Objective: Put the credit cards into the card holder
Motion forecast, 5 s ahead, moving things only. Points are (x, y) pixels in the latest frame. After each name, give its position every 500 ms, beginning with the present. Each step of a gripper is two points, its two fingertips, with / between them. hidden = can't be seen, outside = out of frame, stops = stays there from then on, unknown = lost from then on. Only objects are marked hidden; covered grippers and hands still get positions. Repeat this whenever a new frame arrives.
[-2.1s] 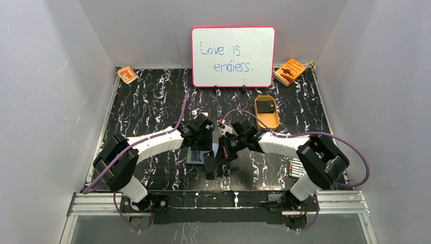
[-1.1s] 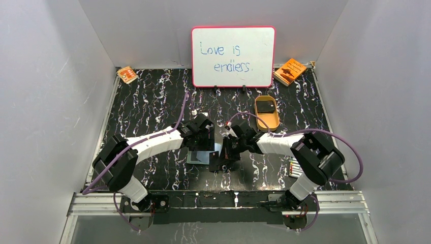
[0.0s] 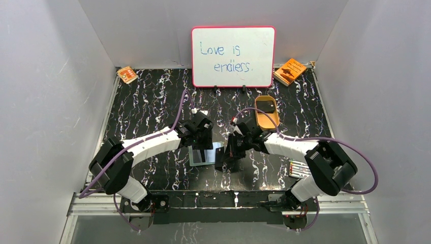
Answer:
black credit card: (220, 157) (215, 155) (217, 156) (219, 158) (217, 159) (213, 161) (215, 163) (219, 161) (220, 155) (211, 149) (209, 151)
robot's left gripper: (205, 148)/(212, 147) (204, 149)/(212, 149) (204, 149)/(212, 149) (204, 149)/(212, 149) (204, 150)/(211, 150) (204, 150)/(211, 150) (203, 150)/(212, 150) (200, 150)/(211, 151) (186, 144)/(200, 143) (182, 153)/(191, 149) (184, 151)/(189, 148)
robot's right gripper: (222, 160)/(222, 160) (217, 158)/(217, 158) (218, 159)/(218, 159) (222, 161)/(222, 161) (222, 168)/(222, 168) (217, 167)/(217, 167) (216, 164)/(216, 164) (225, 165)/(225, 165) (222, 156)/(222, 156) (213, 153)/(213, 153) (212, 156)/(212, 156)

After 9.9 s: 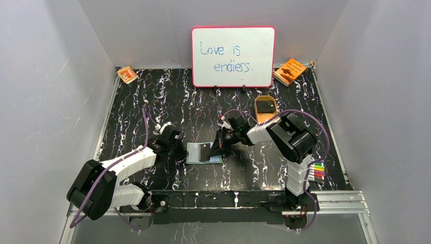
black credit card: (205, 152) (203, 152) (201, 153) (199, 153) stops
robot's right gripper: (208, 155)/(208, 155) (206, 155)/(206, 155) (204, 157)/(204, 157) (202, 156)/(202, 156) (201, 156)/(201, 156) (198, 154)/(203, 156) (197, 153)/(202, 155) (196, 154)/(201, 155) (194, 153)/(200, 155) (194, 153)/(201, 155) (201, 148)/(211, 148)

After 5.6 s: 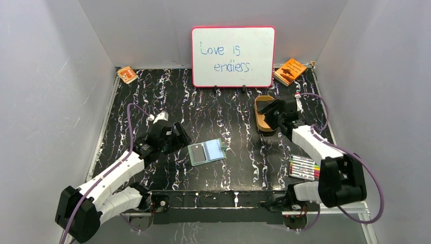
black credit card: (265, 107) (265, 107) (265, 107) (265, 107) (265, 107) (265, 107) (265, 107) (265, 107) (267, 105) (240, 93) (231, 103)
robot's right gripper: (259, 110)/(265, 119) (262, 106)/(266, 117) (262, 107)/(265, 116) (262, 109)/(264, 114) (262, 110)/(263, 113) (263, 112)/(264, 114) (263, 111)/(263, 112) (265, 108)/(265, 108) (269, 97)/(269, 97) (236, 106)/(236, 106) (237, 110)/(237, 110)

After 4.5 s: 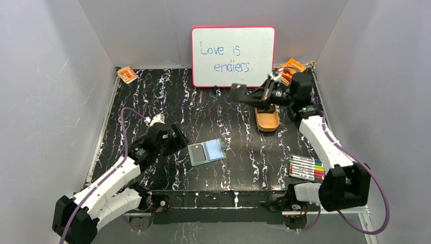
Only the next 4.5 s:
black credit card: (238, 92) (231, 103) (229, 118) (228, 146) (230, 152) (231, 155) (232, 155) (230, 157) stops
robot's left gripper: (176, 147)/(189, 140) (175, 149)/(188, 142) (177, 151)/(189, 145) (183, 159)/(197, 154) (189, 151)/(201, 148) (189, 145)/(202, 143) (202, 142)/(216, 141) (204, 144)/(219, 145) (206, 143)/(216, 145) (210, 144)/(213, 144)
robot's right gripper: (240, 99)/(240, 99) (237, 110)/(237, 110) (227, 128)/(227, 128) (234, 155)/(234, 155) (234, 159)/(234, 159) (235, 159)/(235, 159) (235, 160)/(235, 160) (234, 162)/(234, 162) stops

